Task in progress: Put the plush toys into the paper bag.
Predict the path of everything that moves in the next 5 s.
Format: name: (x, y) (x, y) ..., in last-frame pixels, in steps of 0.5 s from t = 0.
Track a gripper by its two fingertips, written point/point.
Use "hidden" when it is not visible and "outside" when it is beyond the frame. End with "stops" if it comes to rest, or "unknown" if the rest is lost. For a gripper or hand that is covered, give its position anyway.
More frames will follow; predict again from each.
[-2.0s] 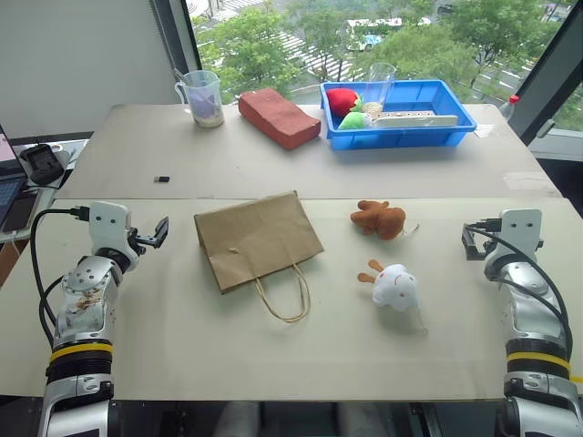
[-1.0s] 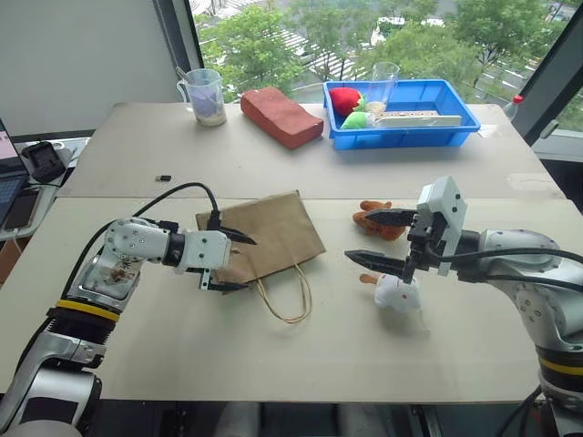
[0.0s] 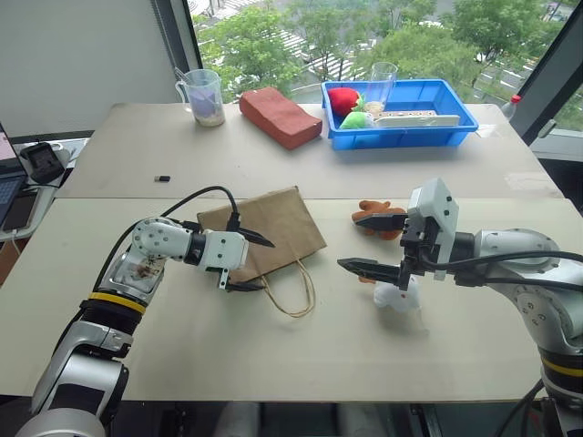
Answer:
brown paper bag: (261, 238) (261, 238) (262, 238) (262, 238) (263, 237) (264, 233) (258, 237) (238, 224) (225, 208) (227, 211) (234, 211)
left gripper: (275, 247)/(266, 287) (278, 250)/(267, 290) (282, 250)/(271, 290) (299, 262)/(286, 303) (308, 281)/(299, 303) (286, 239)/(295, 249) (286, 220)/(289, 226) (254, 164)/(258, 168) (211, 98)/(216, 103) (223, 132)/(228, 136) (249, 166)/(253, 171)
right gripper: (353, 222)/(337, 261) (355, 223)/(339, 261) (355, 223)/(339, 261) (356, 221)/(339, 259) (357, 220)/(340, 258) (373, 236)/(353, 269) (302, 243)/(299, 249) (265, 252)/(261, 257) (264, 247)/(261, 252) (270, 229)/(263, 237) (300, 223)/(289, 238)

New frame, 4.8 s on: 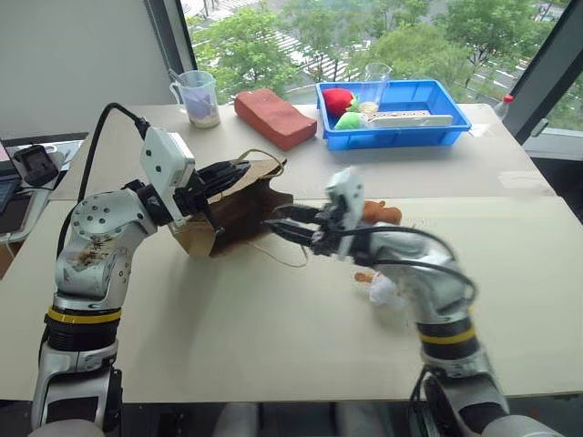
brown paper bag: (232, 208) (237, 214) (239, 219) (235, 222) (235, 224) (238, 222) (236, 228) (234, 229) (234, 228) (226, 234) (218, 240)
white plush toy: (394, 287) (393, 286) (378, 273) (290, 236) (249, 234) (245, 237) (237, 242) (234, 243) (236, 242) (236, 247) (234, 251)
brown plush toy: (379, 219) (379, 219) (379, 219) (379, 219) (379, 219) (379, 219) (377, 214) (352, 215) (302, 215) (266, 220) (263, 229)
left gripper: (247, 161)/(251, 166) (252, 174)/(256, 178) (257, 183)/(260, 188) (268, 179)/(271, 184) (275, 179)/(278, 184) (271, 182)/(274, 188) (270, 190)/(272, 195) (267, 190)/(270, 195) (270, 187)/(273, 193) (275, 188)/(279, 193) (276, 189)/(280, 194)
right gripper: (274, 209)/(262, 223) (339, 243)/(329, 259) (380, 261)/(371, 276) (294, 227)/(285, 236) (256, 212)/(238, 230) (317, 210)/(294, 236) (366, 207)/(351, 227) (358, 207)/(349, 219) (310, 207)/(302, 217) (273, 211)/(265, 222) (287, 220)/(274, 241)

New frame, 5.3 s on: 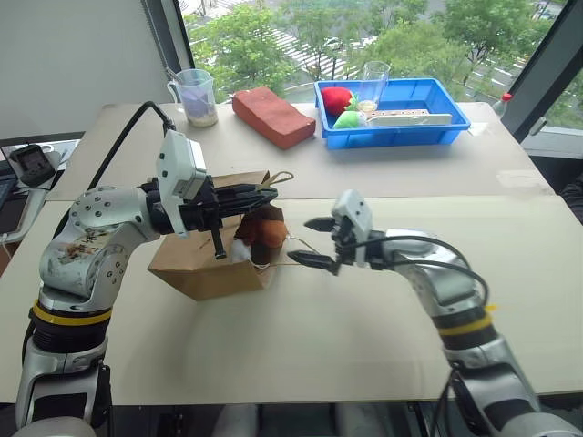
brown paper bag: (219, 239) (219, 239) (252, 235) (294, 231) (322, 230) (322, 232) (323, 235) (325, 237) (328, 237) (328, 230) (326, 220)
left gripper: (275, 188)/(278, 194) (272, 187)/(275, 192) (285, 179)/(288, 184) (300, 169)/(303, 174) (306, 169)/(310, 177) (299, 197)/(312, 216) (293, 224)/(314, 254) (297, 242)/(322, 276) (301, 246)/(327, 274) (306, 232)/(324, 247) (298, 228)/(303, 231)
right gripper: (303, 224)/(287, 254) (297, 255)/(286, 278) (296, 230)/(290, 242) (296, 198)/(290, 206) (292, 178)/(287, 186) (306, 173)/(295, 194) (319, 167)/(303, 202) (327, 163)/(307, 203) (327, 163)/(307, 203) (332, 163)/(311, 203) (362, 164)/(341, 208)

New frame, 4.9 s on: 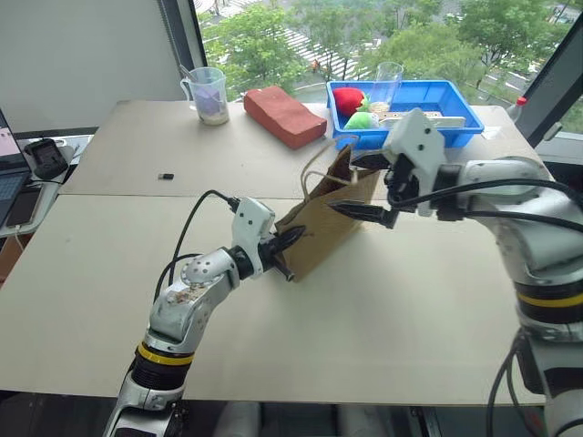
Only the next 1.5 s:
brown paper bag: (326, 217) (326, 236) (331, 258) (331, 258)
left gripper: (301, 226)/(306, 229) (290, 237)/(295, 242) (279, 237)/(285, 253) (227, 188)/(239, 228)
right gripper: (350, 162)/(327, 205) (403, 167)/(389, 214) (434, 165)/(418, 206) (455, 186)/(437, 223)

